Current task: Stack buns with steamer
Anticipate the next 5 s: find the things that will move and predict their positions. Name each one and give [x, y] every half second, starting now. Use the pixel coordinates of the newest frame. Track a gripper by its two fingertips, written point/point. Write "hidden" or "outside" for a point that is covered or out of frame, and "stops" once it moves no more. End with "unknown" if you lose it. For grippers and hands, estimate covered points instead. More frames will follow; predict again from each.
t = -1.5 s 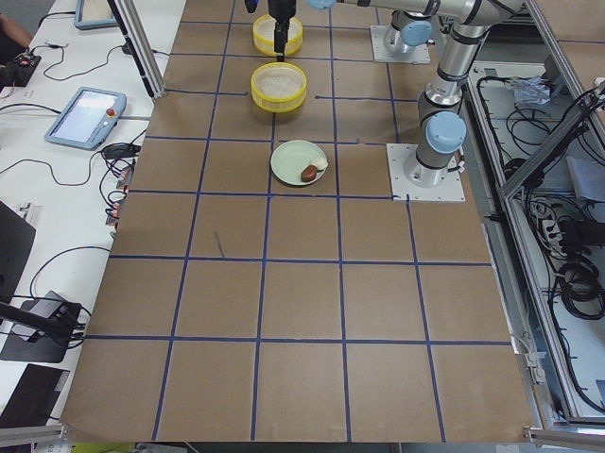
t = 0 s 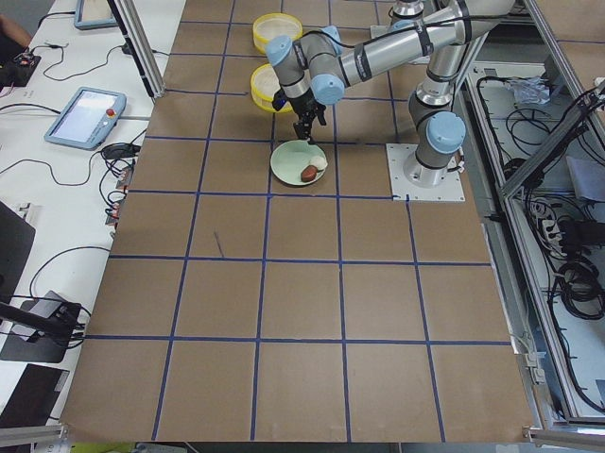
yellow steamer basket: [278, 34] [278, 34] [278, 34] [277, 33] [276, 30] [275, 28] [270, 24] [267, 30] [268, 47] [269, 64] [272, 67]
left gripper: outside outside [277, 19]/[277, 15] [276, 18]/[276, 14] [275, 15]/[275, 11] [274, 13]/[274, 9] [271, 9]/[271, 5] [270, 15]/[270, 11] [274, 32]/[274, 28] [278, 48]/[278, 44] [280, 51]/[280, 47]
right gripper: [311, 144]/[313, 138] [315, 153]/[318, 146] [319, 161]/[324, 154] [312, 150]/[317, 143] [297, 123]/[301, 117] [281, 96]/[285, 90] [278, 90]/[282, 84] [283, 104]/[288, 96] [294, 135]/[301, 123] [305, 164]/[314, 149] [307, 167]/[313, 157]

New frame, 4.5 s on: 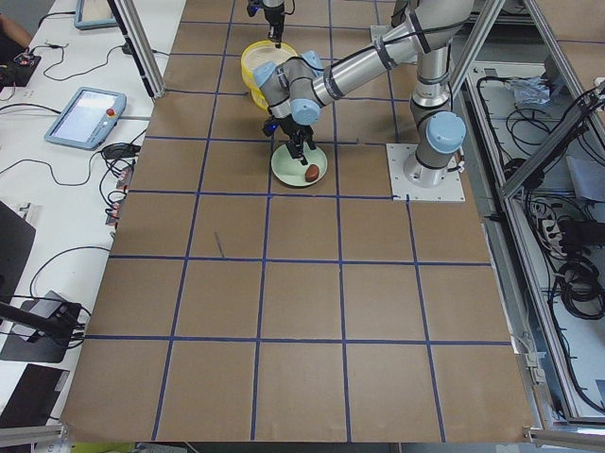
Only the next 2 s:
brown bun: [312, 173] [312, 173] [312, 173] [307, 160] [302, 147]
right gripper: [305, 164]/[314, 149] [307, 167]/[313, 156] [308, 170]/[313, 164] [304, 159]/[308, 155] [300, 147]/[303, 143]

